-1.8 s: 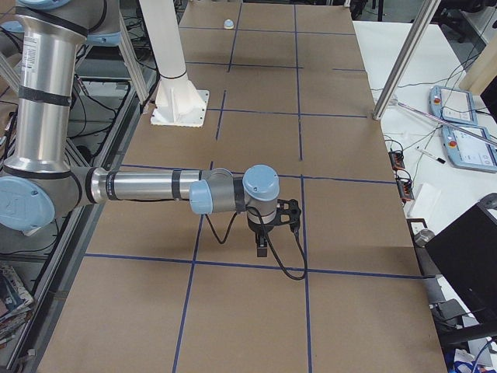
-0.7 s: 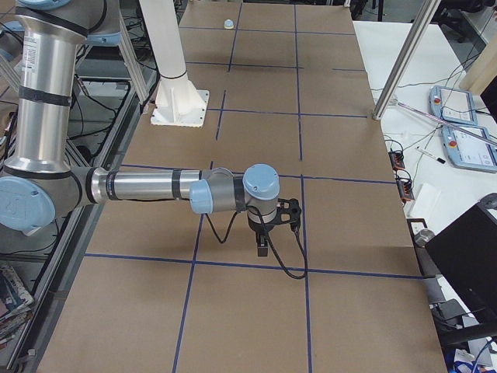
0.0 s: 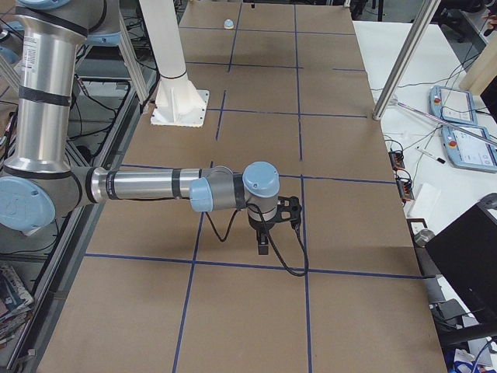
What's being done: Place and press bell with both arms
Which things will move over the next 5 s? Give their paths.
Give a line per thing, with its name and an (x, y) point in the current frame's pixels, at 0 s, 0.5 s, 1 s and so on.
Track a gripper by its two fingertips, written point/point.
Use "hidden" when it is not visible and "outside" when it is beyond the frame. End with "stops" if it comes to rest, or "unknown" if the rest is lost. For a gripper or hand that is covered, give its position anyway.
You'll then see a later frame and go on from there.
small blue and white bell: (228, 24) (228, 24) (228, 24) (228, 24) (229, 24) (230, 25) (231, 25) (249, 27) (267, 29) (285, 31) (291, 59)
robot's left gripper: (257, 2)/(255, 8) (245, 12)/(242, 19) (238, 18)/(234, 24) (235, 20)/(230, 26) (232, 21)/(227, 27) (232, 23)/(227, 28) (234, 25)/(230, 29) (249, 20)/(245, 24) (266, 23)/(263, 27) (285, 32)/(283, 36) (293, 56)/(292, 62)

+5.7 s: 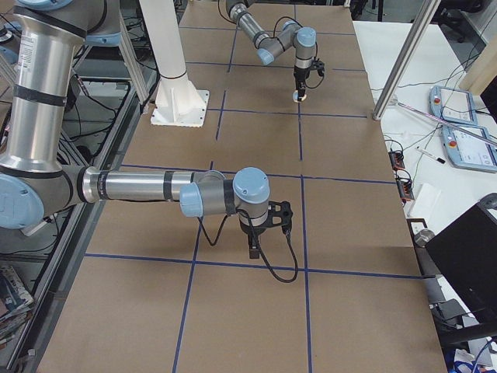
small blue and white bell: (299, 96) (297, 102) (295, 107) (294, 110) hidden hidden hidden hidden (294, 110) stops
robot's left gripper: (298, 93)/(299, 101) (292, 102)/(293, 110) (291, 100)/(292, 111) (296, 91)/(298, 101) (299, 59)/(299, 69) (296, 27)/(294, 36) (292, 1)/(289, 9) outside stops
robot's right gripper: (255, 227)/(255, 253) (255, 227)/(255, 253) (255, 227)/(255, 253) (256, 223)/(257, 249) (269, 202)/(270, 226) (284, 158)/(286, 179) (286, 119)/(288, 136) (286, 101)/(286, 116) (291, 98)/(291, 106) (293, 105)/(293, 105) (293, 107)/(293, 107)

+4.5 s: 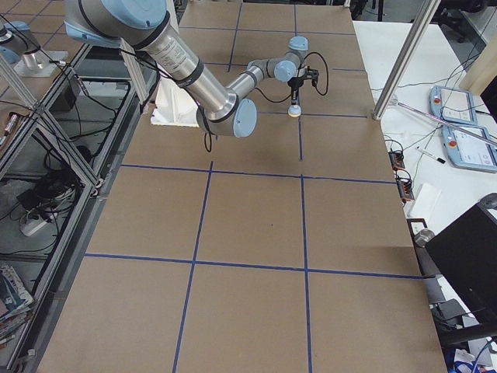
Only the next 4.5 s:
robot's right gripper: (293, 105)/(293, 105) (293, 107)/(293, 107) (293, 108)/(293, 108) (295, 102)/(295, 102) (304, 96)/(304, 97) (317, 107)/(317, 121) (315, 142)/(321, 159) (291, 188)/(300, 209) (266, 226)/(272, 251) (263, 229)/(268, 255)

